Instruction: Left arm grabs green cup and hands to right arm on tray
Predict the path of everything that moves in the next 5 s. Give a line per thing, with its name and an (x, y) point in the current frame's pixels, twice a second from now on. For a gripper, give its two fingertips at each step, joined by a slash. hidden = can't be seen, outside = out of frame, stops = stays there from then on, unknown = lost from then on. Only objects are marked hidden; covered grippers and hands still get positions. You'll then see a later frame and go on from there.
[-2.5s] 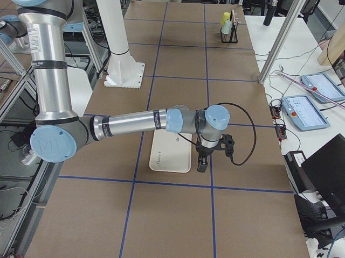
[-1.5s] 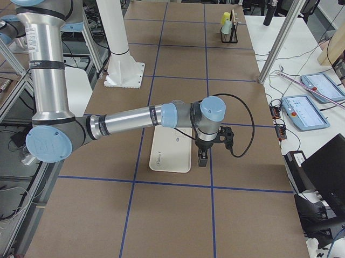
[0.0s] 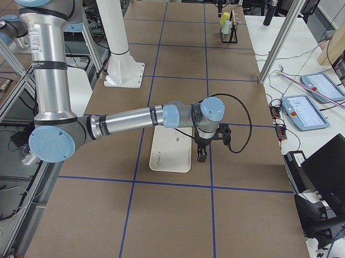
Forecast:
pale green cup: (227, 27) (227, 27) (227, 27) (227, 27) (227, 27) (227, 27) (229, 24) (230, 22) (227, 19) (222, 16) (215, 17)
robot's left gripper: (219, 13)/(219, 18) (223, 19)/(223, 24) (224, 21)/(224, 27) (226, 22)/(226, 28) (226, 22)/(226, 28) (226, 23)/(226, 29) (226, 25)/(226, 31) (228, 23)/(228, 27) (226, 15)/(226, 20) (219, 9)/(220, 13) (212, 17)/(215, 20)
robot's right gripper: (197, 143)/(199, 160) (197, 141)/(199, 158) (196, 140)/(198, 157) (196, 140)/(198, 157) (196, 140)/(198, 157) (196, 141)/(198, 157) (196, 141)/(198, 158) (196, 140)/(198, 157) (196, 139)/(199, 156) (198, 139)/(202, 156) (200, 130)/(205, 146)

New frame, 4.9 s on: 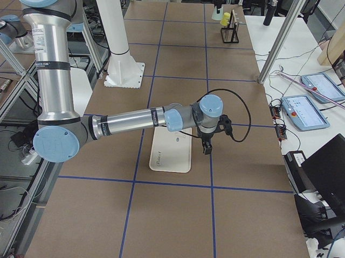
pale green cup: (217, 14) (206, 28) (202, 34) (199, 39) (195, 30) (192, 25) (190, 22) (189, 21) (188, 22) stops
robot's left gripper: (214, 14)/(217, 17) (201, 30)/(206, 32) (194, 39)/(201, 38) (196, 38)/(204, 33) (192, 30)/(199, 23) (187, 28)/(194, 21) (184, 25)/(192, 18) (184, 25)/(192, 17) (184, 25)/(192, 18) (182, 26)/(190, 19) (181, 26)/(189, 19)
robot's right gripper: (200, 133)/(205, 149) (198, 117)/(206, 131) (197, 95)/(203, 109) (194, 74)/(197, 88) (197, 51)/(197, 67) (196, 37)/(193, 53) (190, 30)/(187, 46) (187, 26)/(183, 42) (187, 25)/(184, 41) stops

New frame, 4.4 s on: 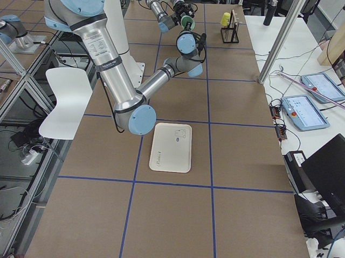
pale green cup: (187, 22) (186, 22) (185, 22) (184, 21) (182, 20) hidden hidden hidden hidden (180, 132) (177, 135)
robot's left gripper: (182, 26)/(190, 19) (181, 26)/(190, 19) (180, 26)/(189, 19) (180, 27)/(188, 19) (177, 25)/(188, 15) (179, 27)/(190, 16) (188, 35)/(196, 25) (194, 37)/(203, 32) (194, 36)/(202, 34) stops
robot's right gripper: (188, 26)/(184, 41) (187, 25)/(184, 40) (184, 22)/(181, 36) (181, 24)/(180, 28) (182, 26)/(182, 27) (189, 34)/(188, 34) (199, 61)/(198, 61) (199, 95)/(199, 95) (189, 117)/(189, 118) (180, 132)/(180, 133) (173, 137)/(173, 138)

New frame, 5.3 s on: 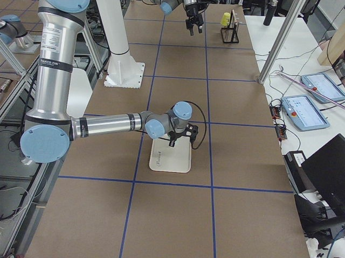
robot's left gripper: (193, 37)/(200, 35) (192, 38)/(199, 36) (193, 38)/(200, 37) (193, 29)/(197, 31) (191, 14)/(191, 20) outside/(191, 5) outside/(192, 1) outside/(191, 2) outside/(192, 2) outside/(193, 1) outside/(194, 1)
robot's right gripper: (172, 141)/(172, 142) (172, 147)/(172, 147) (174, 145)/(172, 151) (184, 142)/(181, 157) (189, 142)/(187, 159) (190, 148)/(189, 166) (193, 146)/(193, 164) (195, 145)/(196, 163) (197, 146)/(199, 163) (198, 144)/(200, 162) (199, 142)/(201, 159)

